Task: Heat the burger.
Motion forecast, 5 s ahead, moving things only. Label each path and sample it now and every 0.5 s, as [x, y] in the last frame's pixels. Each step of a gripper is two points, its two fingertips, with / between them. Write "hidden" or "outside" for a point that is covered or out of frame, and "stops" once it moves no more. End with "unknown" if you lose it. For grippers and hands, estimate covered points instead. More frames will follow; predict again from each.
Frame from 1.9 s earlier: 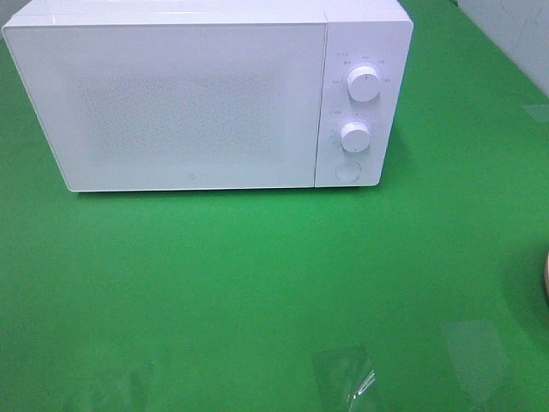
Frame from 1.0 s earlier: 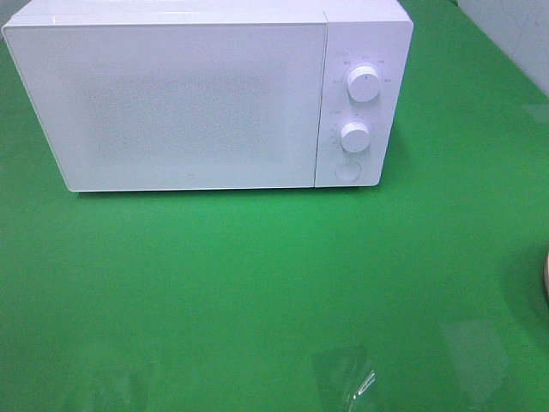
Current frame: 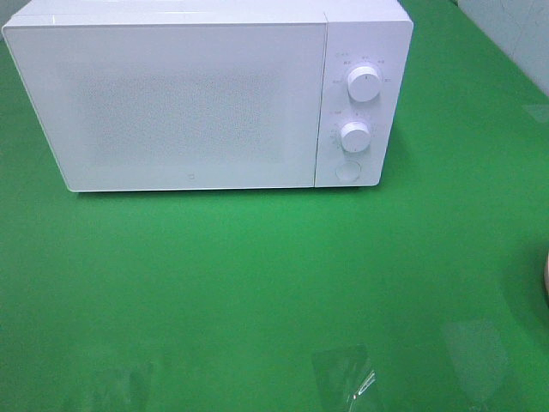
black robot gripper: outside outside outside outside [441, 97]/[468, 102] [390, 138]/[412, 145] [389, 148]/[409, 155] [409, 153]/[416, 158] [388, 175]/[393, 182] [369, 188]/[372, 195] [360, 175]/[363, 183]

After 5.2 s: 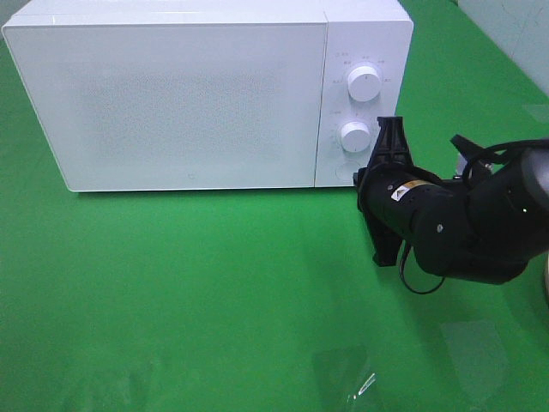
white microwave door: [176, 107] [176, 107] [176, 107] [176, 107] [176, 107] [176, 107] [174, 121] [127, 174] [110, 184] [99, 191] [94, 194]
black robot gripper: [358, 173]/[360, 180] [351, 174]/[354, 180] [353, 167]/[355, 173] [351, 163]/[352, 169] [349, 167]/[350, 173] [347, 167]/[349, 173] [344, 167]/[346, 173] [343, 167]/[345, 173] [340, 170]/[341, 176] [337, 172]/[337, 180] [329, 181]/[330, 188]

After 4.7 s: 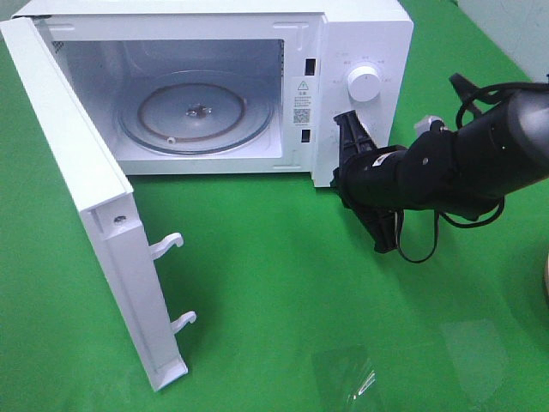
black robot gripper: [335, 173]/[335, 181] [324, 186]/[326, 192] [370, 204]/[376, 210] [431, 223]/[440, 230] [524, 241]/[530, 246] [538, 254]/[547, 263] [535, 281]/[547, 286] [531, 303]/[547, 302] [528, 304]/[547, 303] [531, 302]/[547, 300] [531, 310]/[547, 303]

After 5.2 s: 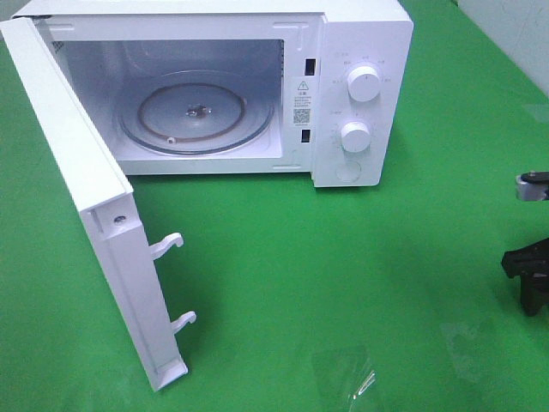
pink plate: hidden hidden hidden hidden hidden hidden hidden [547, 256] [542, 236] [523, 226] [493, 219]
burger with lettuce: hidden hidden hidden hidden hidden hidden hidden hidden [547, 203] [526, 185] [487, 174]
black robot gripper: [531, 314]/[547, 305] [543, 302]/[547, 294] [547, 299]/[547, 290] [547, 300]/[547, 291] [547, 297]/[547, 287] [547, 296]/[547, 285] [547, 296]/[547, 285] [547, 294]/[547, 282] [547, 285]/[547, 272] [542, 273]/[543, 259] [524, 264]/[526, 251]

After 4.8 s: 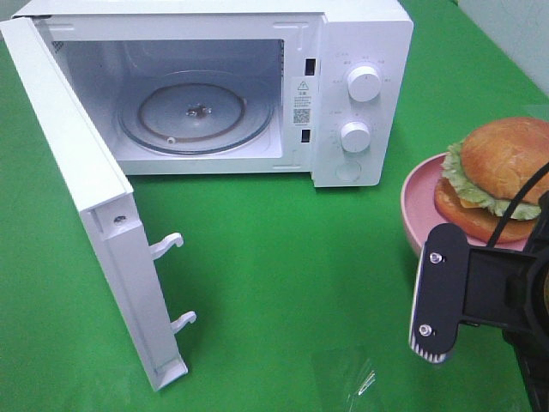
pink plate: [506, 223] [479, 215] [423, 217] [374, 220] [354, 227] [343, 223] [332, 217] [315, 210] [281, 188] [249, 168] [224, 153]
burger with lettuce: [503, 179] [470, 167] [406, 167] [347, 170] [320, 184] [311, 182] [303, 177] [287, 173] [257, 153] [228, 136] [204, 122]
black robot gripper: [534, 269]/[535, 255] [513, 259]/[515, 245] [469, 257]/[471, 243] [429, 256]/[432, 241] [418, 257]/[421, 243] [413, 249]/[416, 235] [403, 240]/[406, 227] [384, 230]/[387, 217] [342, 203]/[346, 190] [304, 179]/[308, 168] [275, 164]/[279, 153]

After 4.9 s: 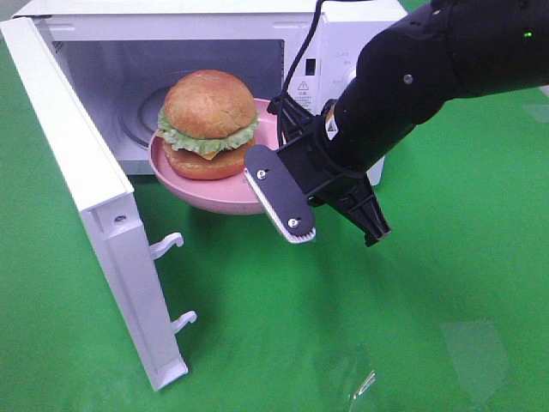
pink plate: [228, 155] [213, 146] [200, 137] [195, 126] [196, 117] [208, 112] [210, 112] [203, 118] [200, 119] stops
burger with lettuce: [208, 124] [194, 116] [181, 107] [179, 96] [183, 87] [194, 81] [198, 81] [189, 85] [186, 88] stops
black robot gripper: [280, 167]/[283, 155] [263, 156]/[267, 145] [247, 145]/[250, 135] [236, 134]/[240, 124] [232, 123]/[235, 114] [233, 121]/[235, 112] [229, 122]/[231, 112] [222, 130]/[224, 120] [217, 132]/[219, 122] [216, 135]/[217, 116] [218, 132]/[220, 105]

